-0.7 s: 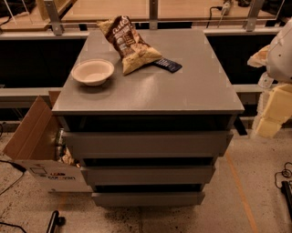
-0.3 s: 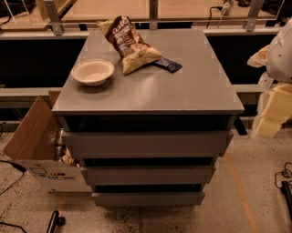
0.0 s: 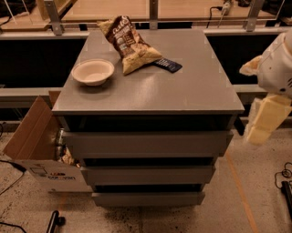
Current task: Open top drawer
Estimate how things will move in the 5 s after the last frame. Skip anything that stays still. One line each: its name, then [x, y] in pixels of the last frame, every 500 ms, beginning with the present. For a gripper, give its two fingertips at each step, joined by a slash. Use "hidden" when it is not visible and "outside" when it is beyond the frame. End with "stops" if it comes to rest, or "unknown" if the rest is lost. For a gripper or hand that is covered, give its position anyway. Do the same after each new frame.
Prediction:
gray top drawer: [148, 131] [148, 131] [148, 131] [148, 131] [148, 131] [148, 131] [148, 131] [148, 131] [148, 131] [148, 133] [148, 138]
robot gripper with yellow fingers: [240, 71]/[248, 142] [216, 106]/[225, 179] [205, 117]/[212, 190] [195, 122]/[202, 191] [176, 136]/[186, 194] [172, 132]/[182, 191] [172, 126]/[179, 183] [171, 124]/[177, 176] [171, 127]/[176, 172] [170, 131]/[176, 173] [170, 138]/[177, 183]

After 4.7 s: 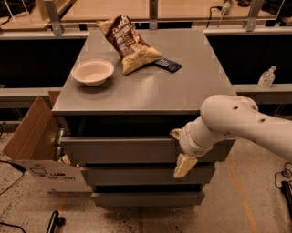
gray top drawer: [148, 135] [148, 139] [148, 144] [148, 147] [148, 147] [148, 147] [148, 147] [148, 147] [148, 147] [149, 150] [149, 154]
robot gripper with yellow fingers: [171, 133]/[176, 177] [170, 140]/[178, 186] [169, 146]/[180, 195] [169, 151]/[180, 197] [172, 154]/[177, 183] [174, 153]/[176, 169] [173, 143]/[176, 157] [172, 141]/[174, 151] [171, 147]/[172, 150] [172, 154]/[173, 157] [173, 161]/[174, 165]

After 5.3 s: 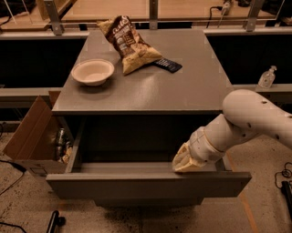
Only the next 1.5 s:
robot gripper with yellow fingers: [173, 166]/[175, 170] [174, 166]/[176, 170] [175, 156]/[180, 176] [176, 146]/[183, 182]

